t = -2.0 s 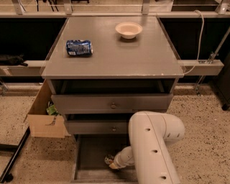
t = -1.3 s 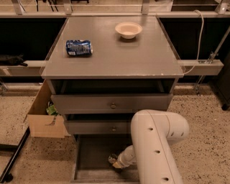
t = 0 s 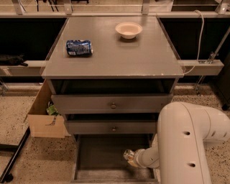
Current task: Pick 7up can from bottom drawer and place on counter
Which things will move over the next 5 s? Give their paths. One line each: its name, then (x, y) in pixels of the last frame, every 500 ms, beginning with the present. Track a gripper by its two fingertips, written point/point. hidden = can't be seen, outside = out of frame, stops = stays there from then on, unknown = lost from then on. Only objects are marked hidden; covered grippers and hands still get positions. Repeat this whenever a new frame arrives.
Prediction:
silver and green 7up can: (131, 157) (131, 153) (125, 146) (130, 150) (134, 155) (138, 146) (150, 135) (148, 130) (144, 120) (145, 116) (149, 107)
robot gripper: (128, 162)/(134, 153) (127, 157)/(135, 149) (121, 151)/(131, 140) (124, 157)/(135, 144) (128, 162)/(138, 149) (132, 152)/(142, 139) (144, 141)/(155, 129) (142, 136)/(153, 124) (138, 126)/(148, 114) (138, 122)/(149, 110) (144, 113)/(153, 101)

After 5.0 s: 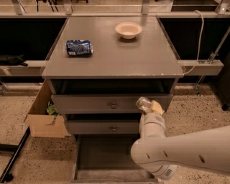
silver and green 7up can: (149, 107) (153, 100) (157, 95) (162, 92) (166, 84) (168, 72) (172, 59) (174, 57) (171, 51) (153, 43) (141, 41)
robot gripper: (144, 113)/(153, 101) (148, 106)/(158, 94) (151, 101)/(162, 89) (155, 99)/(169, 86) (158, 90)/(172, 77) (161, 78)/(175, 65) (165, 65)/(179, 50) (167, 63)/(182, 49) (164, 58)/(180, 43) (147, 51)/(160, 35) (136, 50)/(146, 32)

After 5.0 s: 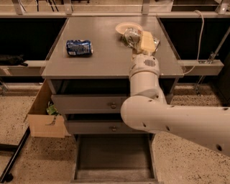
silver and green 7up can: (141, 41) (140, 38) (139, 30) (139, 18) (137, 0) (136, 0) (135, 0) (128, 0) (137, 0) (146, 0) (149, 0)
robot gripper: (136, 50)/(146, 32) (136, 46)/(144, 29) (137, 38)/(142, 20) (137, 27)/(139, 7) (138, 10)/(133, 0) (137, 8)/(132, 0) (137, 5)/(130, 0) (132, 0)/(123, 0) outside outside outside

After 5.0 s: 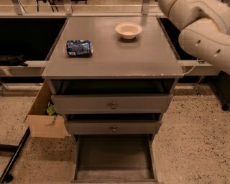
silver and green 7up can: (149, 0) (140, 0) (134, 0) (132, 4) (126, 8) (115, 22) (109, 26) (107, 28) (109, 31) (111, 32) (114, 32)
robot gripper: outside (137, 2)/(131, 0) (134, 4)/(129, 0) (132, 9)/(127, 0) (125, 14)/(121, 0) (115, 27)/(111, 14) (110, 32)/(105, 19) (108, 34)/(103, 20) (109, 37)/(104, 24) (111, 38)/(107, 24) (114, 37)/(109, 25)

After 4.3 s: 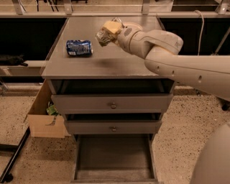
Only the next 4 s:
silver and green 7up can: (110, 32) (113, 32) (116, 32) (119, 31) (121, 29) (118, 32) (118, 35) stops
robot gripper: (110, 38)/(106, 24) (113, 37)/(108, 25) (117, 37)/(111, 25) (120, 35)/(113, 24) (123, 34)/(114, 24) (121, 36)/(112, 27) (121, 38)/(111, 30) stops

